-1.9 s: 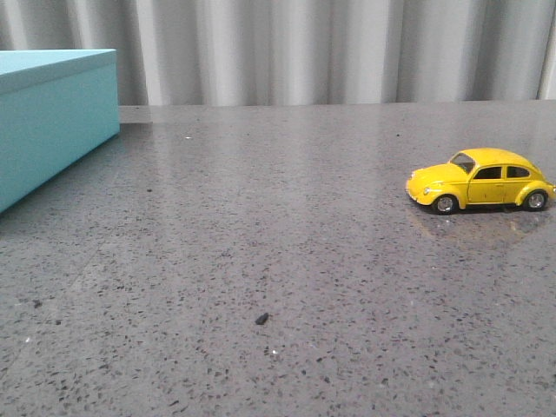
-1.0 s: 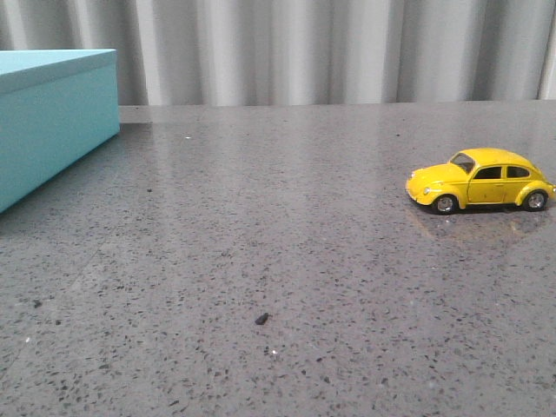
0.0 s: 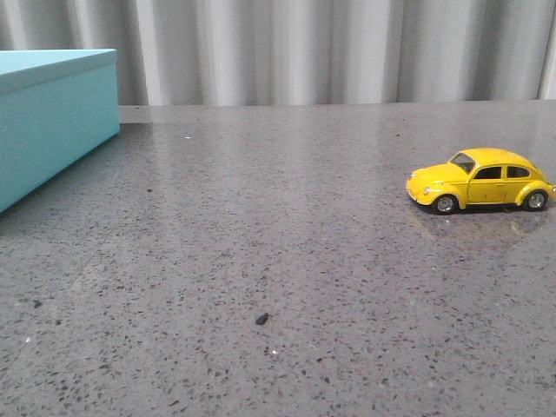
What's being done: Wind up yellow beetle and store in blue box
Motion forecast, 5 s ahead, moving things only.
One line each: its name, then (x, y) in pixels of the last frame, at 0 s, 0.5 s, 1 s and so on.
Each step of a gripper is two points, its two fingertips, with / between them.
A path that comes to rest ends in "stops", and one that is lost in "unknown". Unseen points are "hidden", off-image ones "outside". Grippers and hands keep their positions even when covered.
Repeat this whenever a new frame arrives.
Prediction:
robot's right gripper: outside outside outside outside outside outside outside outside outside (488, 80)/(488, 80) (455, 126)/(455, 126)

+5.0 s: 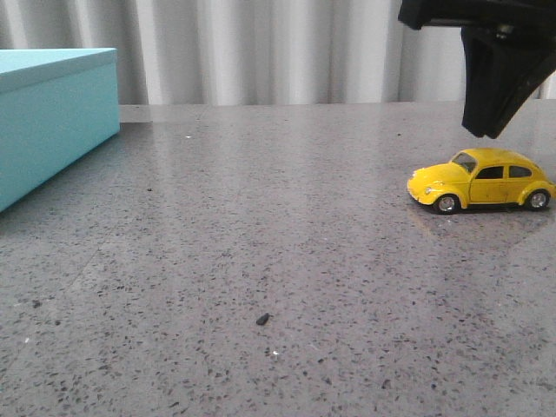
yellow toy beetle car: (481, 181) (481, 181) (477, 182) (497, 181) (534, 179) (514, 178) (377, 184) (196, 192) (87, 196) stops
robot's right gripper: (455, 126)/(455, 126) (457, 140)/(457, 140) (459, 144)/(459, 144) (472, 145)/(472, 145) outside outside outside outside outside outside outside

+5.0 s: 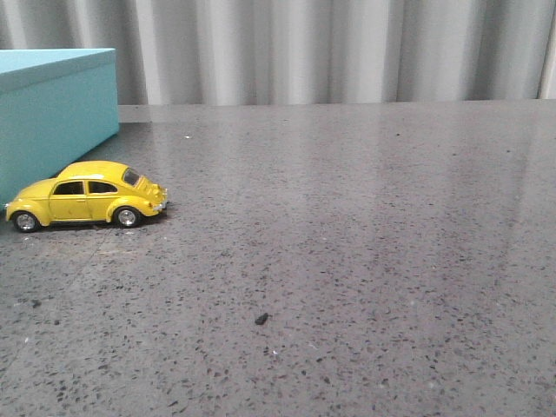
robot's left gripper: outside outside (60, 15)/(81, 40) (86, 113)/(90, 144) (95, 139)/(90, 172) (98, 138)/(90, 171) (106, 167)/(97, 201) (107, 176)/(99, 204) (116, 146)/(111, 169) outside outside

